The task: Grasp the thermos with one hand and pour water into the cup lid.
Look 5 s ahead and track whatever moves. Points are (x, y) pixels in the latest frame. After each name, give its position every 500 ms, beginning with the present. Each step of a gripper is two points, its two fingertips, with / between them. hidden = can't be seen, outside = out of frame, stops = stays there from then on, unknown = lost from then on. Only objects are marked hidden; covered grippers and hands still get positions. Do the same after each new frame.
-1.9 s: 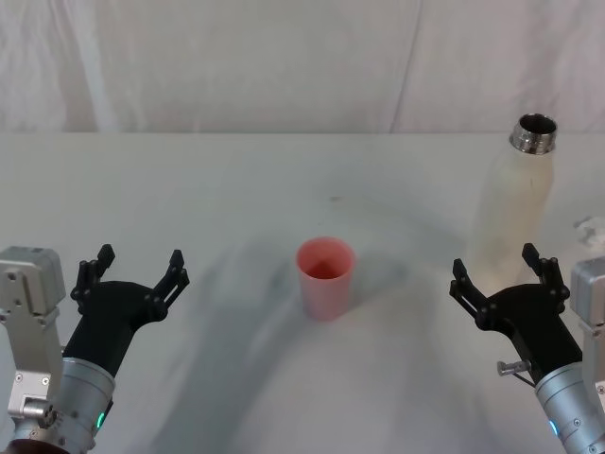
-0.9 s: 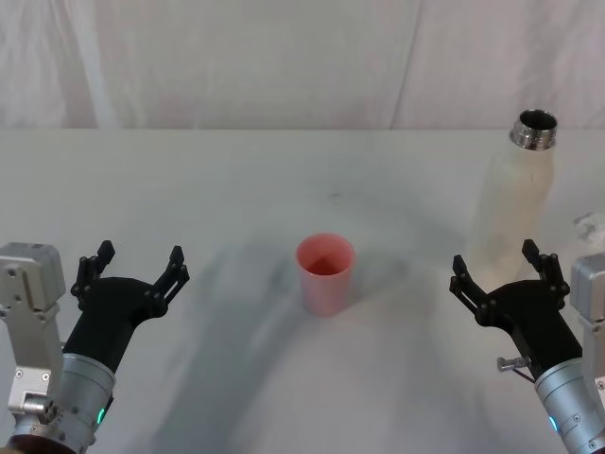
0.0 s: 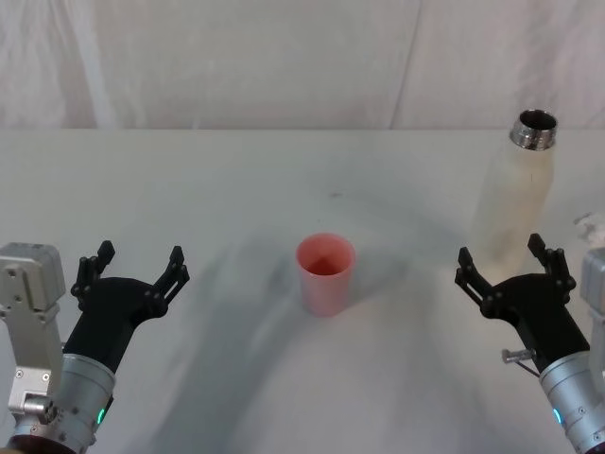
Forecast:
cream thermos with steel neck: (511, 208) (511, 208) (511, 208) (511, 208) (512, 208) (513, 207) (513, 204) (515, 187) (515, 160) (499, 149) (481, 154)
robot's right gripper: (464, 244)/(531, 233) (481, 228)/(546, 223) (477, 221)/(541, 214) (477, 217)/(540, 210) (477, 209)/(539, 202) (476, 200)/(537, 194) (477, 201)/(536, 195) (479, 185)/(539, 176) (475, 164)/(538, 144) (459, 163)/(521, 128) (446, 170)/(504, 126)

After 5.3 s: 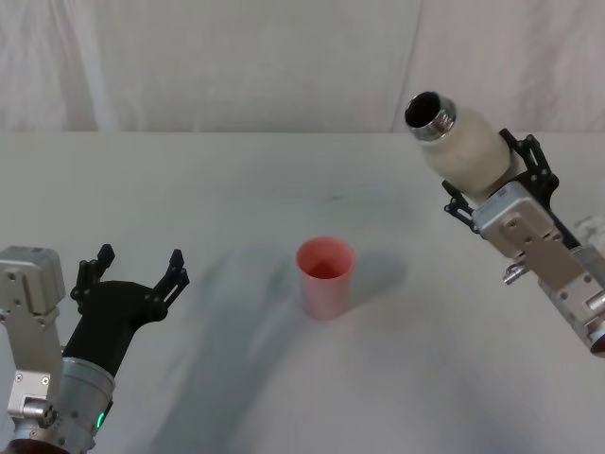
cream thermos with steel neck: (471, 158) (450, 177) (439, 195) (436, 202) (435, 205) (431, 209) (427, 212) (426, 211) (426, 207) (425, 204) (424, 202)
robot's right gripper: (439, 177)/(494, 131) (419, 200)/(465, 148) (410, 220)/(447, 167) (408, 231)/(435, 178) (409, 232)/(432, 181) (404, 236)/(424, 184) (403, 237)/(419, 187) (402, 235)/(416, 185) (401, 230)/(414, 180) stops

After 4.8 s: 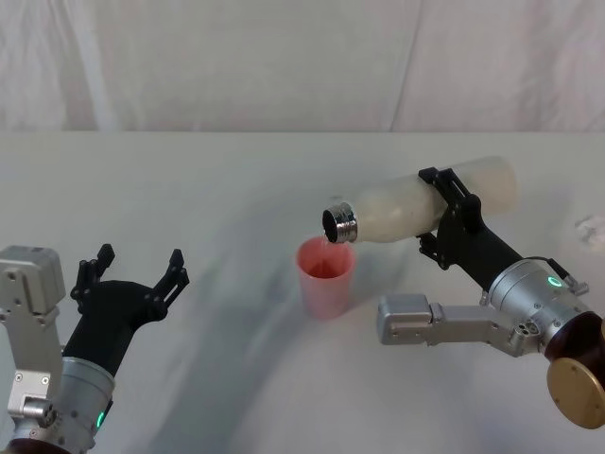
cream thermos with steel neck: (423, 202) (425, 201) (425, 197) (425, 197) (426, 197) (426, 197) (427, 197) (429, 195) (421, 202) (417, 197) (427, 181)
robot's right gripper: (401, 227)/(412, 177) (402, 226)/(413, 176) (402, 226)/(413, 176) (402, 226)/(413, 175) (403, 226)/(413, 176) (403, 224)/(414, 174) (404, 222)/(414, 172) (405, 220)/(416, 170) (397, 227)/(413, 176) (391, 225)/(414, 171) (400, 205)/(435, 152)

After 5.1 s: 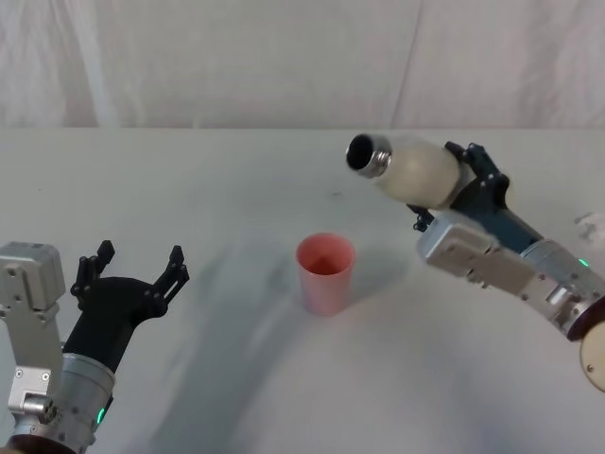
cream thermos with steel neck: (429, 177) (461, 159) (501, 162) (544, 170) (563, 186) (569, 197) (564, 201) (560, 203) (559, 202) stops
robot's right gripper: (402, 201)/(441, 148) (426, 175)/(481, 134) (465, 169)/(526, 141) (512, 168)/(573, 154) (529, 183)/(589, 173) (534, 192)/(594, 184) (528, 201)/(588, 193) (525, 202)/(584, 193) stops

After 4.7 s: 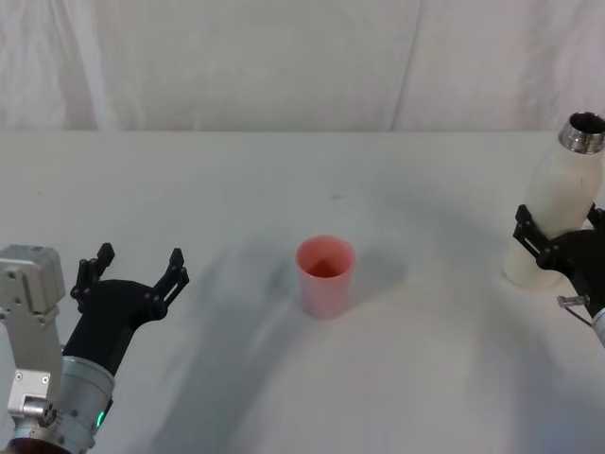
robot's right gripper: (522, 201)/(580, 193) (521, 202)/(582, 193) (521, 203)/(581, 194) (524, 206)/(585, 197) (535, 212)/(596, 202) (536, 226)/(598, 215) (534, 243)/(597, 229) (508, 268)/(572, 250) (481, 279)/(543, 259) (454, 286)/(515, 266) (432, 284)/(491, 263)

